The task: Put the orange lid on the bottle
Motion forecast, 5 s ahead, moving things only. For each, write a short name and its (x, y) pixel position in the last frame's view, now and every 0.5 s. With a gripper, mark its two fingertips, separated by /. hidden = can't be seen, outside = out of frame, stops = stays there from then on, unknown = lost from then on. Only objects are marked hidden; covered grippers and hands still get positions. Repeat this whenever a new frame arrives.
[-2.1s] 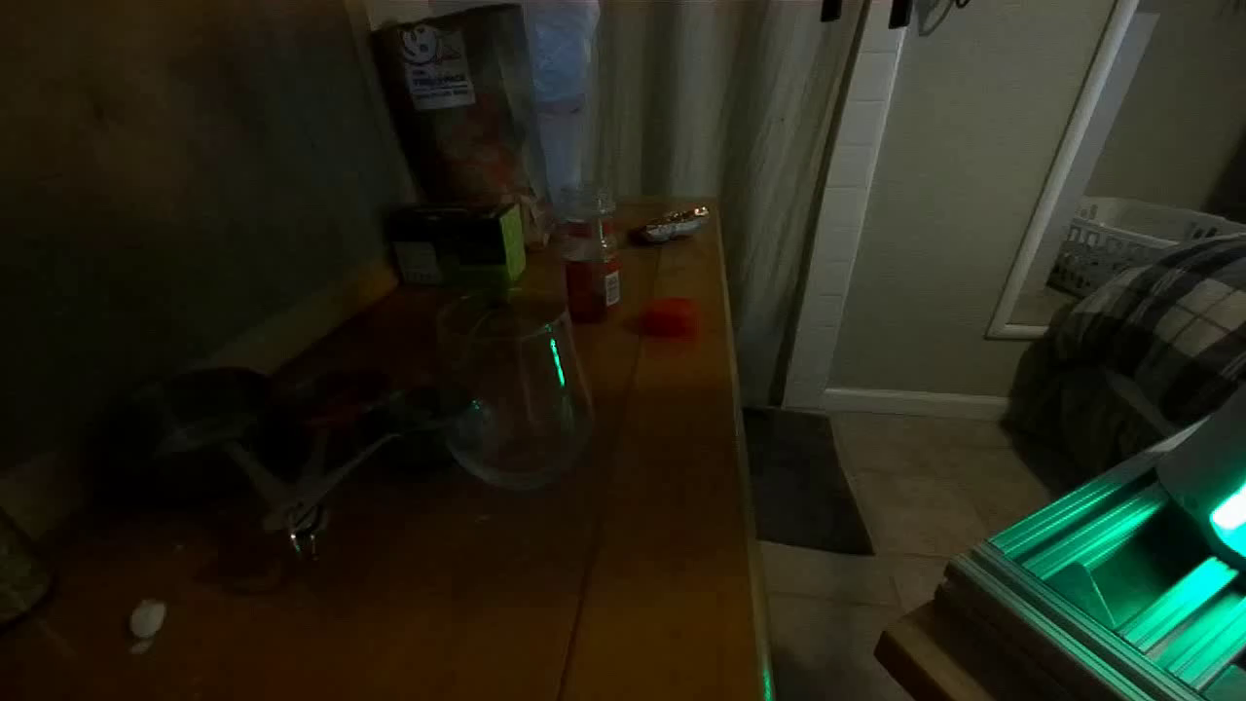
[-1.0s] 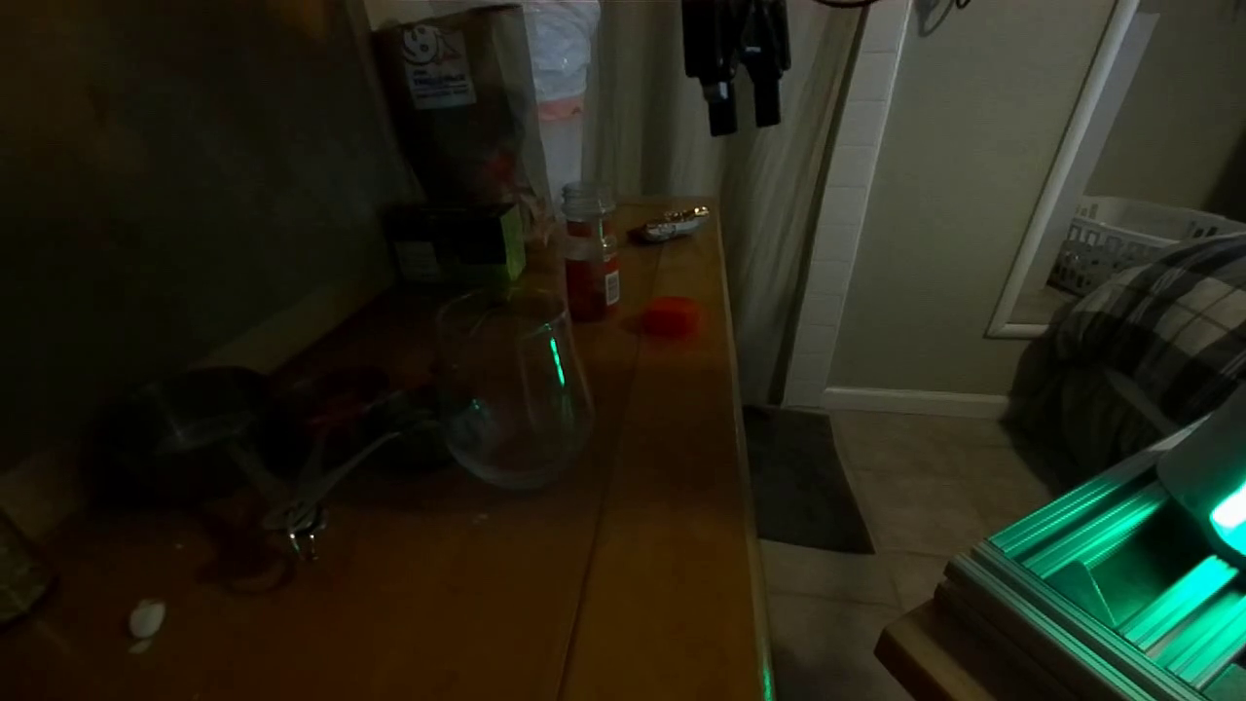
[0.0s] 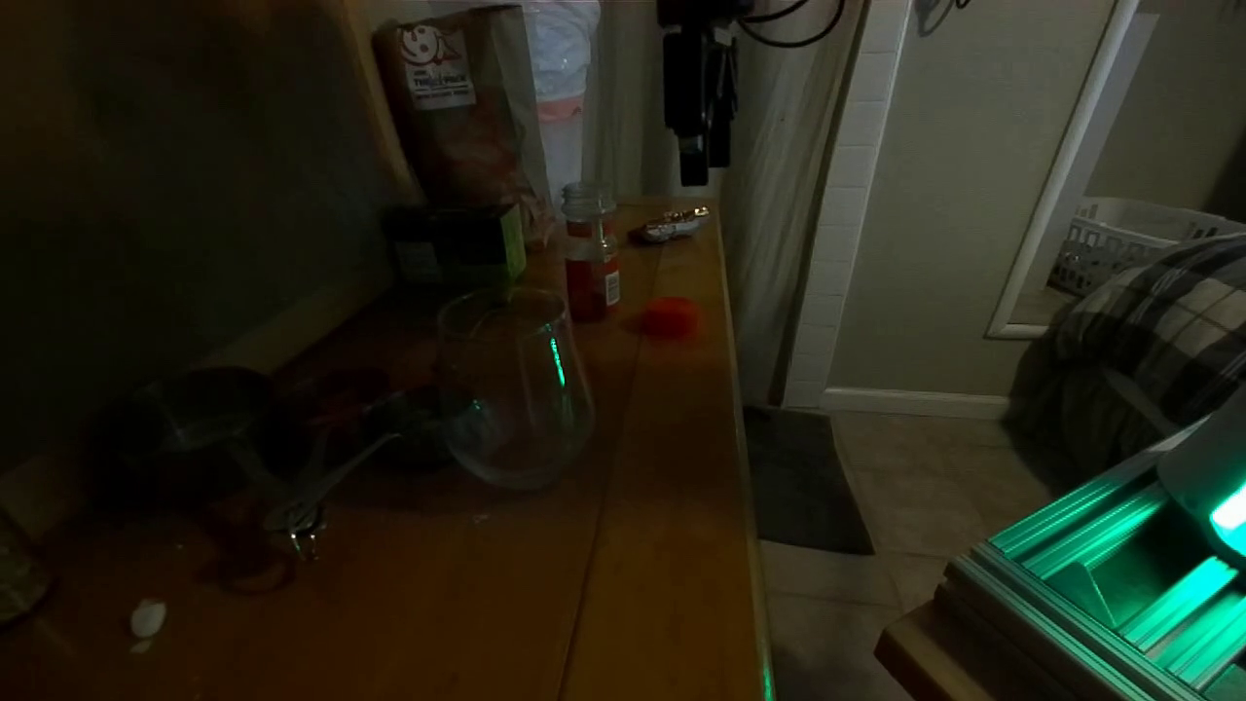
orange lid: (670, 317) (670, 317) (670, 317) (670, 317) (670, 317) (668, 312) (660, 244) (652, 172) (638, 121) (609, 136) (591, 161)
gripper: (717, 165)/(695, 184) (698, 210)/(682, 237) (714, 241)/(700, 266) (698, 261)/(683, 287) (691, 284)/(675, 310) (681, 297)/(670, 313) (670, 272)/(659, 288) (672, 156)/(663, 169) (650, 98)/(640, 107) (621, 126)/(613, 135) (601, 146)/(593, 156)

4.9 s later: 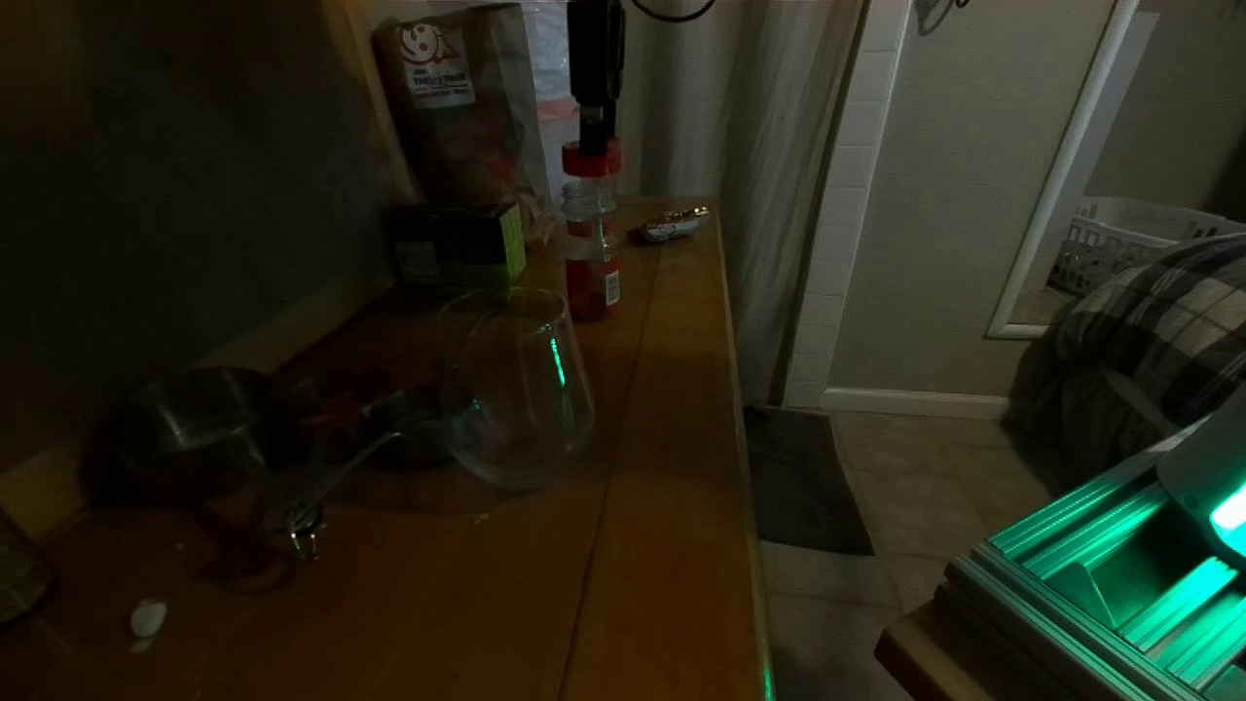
orange lid: (592, 158) (590, 169) (586, 173) (588, 181) stops
gripper: (604, 143)/(595, 153) (602, 155)/(594, 165) (596, 159)/(588, 168) (599, 166)/(590, 176) (600, 167)/(591, 177) (602, 167)/(592, 176) (605, 175)/(593, 182) (604, 176)/(592, 183) (599, 146)/(581, 157) (615, 47)/(603, 53) outside

